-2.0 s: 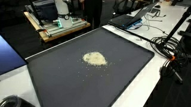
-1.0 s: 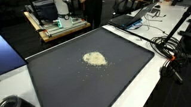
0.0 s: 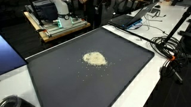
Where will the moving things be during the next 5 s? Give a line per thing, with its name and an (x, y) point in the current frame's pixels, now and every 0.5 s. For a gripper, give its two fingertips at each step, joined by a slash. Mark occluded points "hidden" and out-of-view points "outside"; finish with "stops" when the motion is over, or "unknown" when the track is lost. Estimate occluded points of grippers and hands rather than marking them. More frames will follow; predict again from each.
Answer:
gripper: (97, 14)/(105, 13) (98, 24)/(106, 25) (99, 33)/(108, 33) (101, 35)/(110, 35) (102, 37)/(110, 37) (97, 42)/(106, 40) (92, 41)/(102, 39) (88, 41)/(99, 37) (83, 43)/(94, 39) (79, 45)/(90, 40) (81, 51)/(92, 44)

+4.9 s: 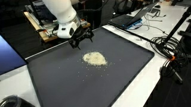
gripper: (80, 49)/(91, 42) (82, 58)/(92, 49) (94, 64)/(101, 53) (106, 60)/(107, 48) (112, 56)/(109, 46) (114, 53)/(113, 44) (112, 50)/(114, 44) (107, 46)/(113, 43) (101, 41)/(109, 39) (93, 40)/(102, 38) (88, 46)/(97, 42)

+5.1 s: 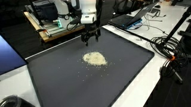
gripper: (88, 46)/(97, 42) (88, 48)/(97, 43) (90, 50)/(97, 45) (87, 51)/(95, 45) (87, 52)/(94, 46) (88, 55)/(94, 48) (88, 58)/(93, 51) (90, 61)/(94, 53) (91, 61)/(94, 56) (93, 60)/(94, 59) (93, 59)/(94, 59)

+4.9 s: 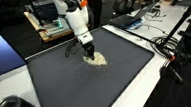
gripper: (93, 59)/(94, 59) (93, 59)/(94, 59) (92, 61)/(94, 57) (91, 61)/(95, 53) (88, 53)/(93, 46) (89, 43)/(96, 38) (91, 39)/(99, 37) (93, 43)/(103, 42) (95, 42)/(105, 44) (96, 41)/(105, 46) (99, 45)/(108, 50)

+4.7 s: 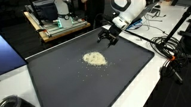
gripper: (98, 43)/(106, 47) (99, 48)/(108, 52) (97, 55)/(107, 56) (96, 59)/(107, 57) (94, 62)/(104, 58) (95, 69)/(104, 61) (94, 71)/(101, 61) (89, 66)/(96, 56) (86, 60)/(93, 51) (85, 56)/(92, 47) (83, 52)/(90, 44)

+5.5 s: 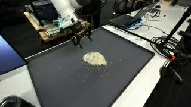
gripper: (82, 48)/(91, 42) (84, 45)/(93, 40) (84, 43)/(93, 39) (78, 45)/(88, 42) (76, 45)/(85, 41) (80, 41)/(89, 37) (89, 35)/(97, 30) (92, 41)/(99, 36) (94, 49)/(101, 43) (93, 53)/(102, 48) (94, 54)/(104, 51)

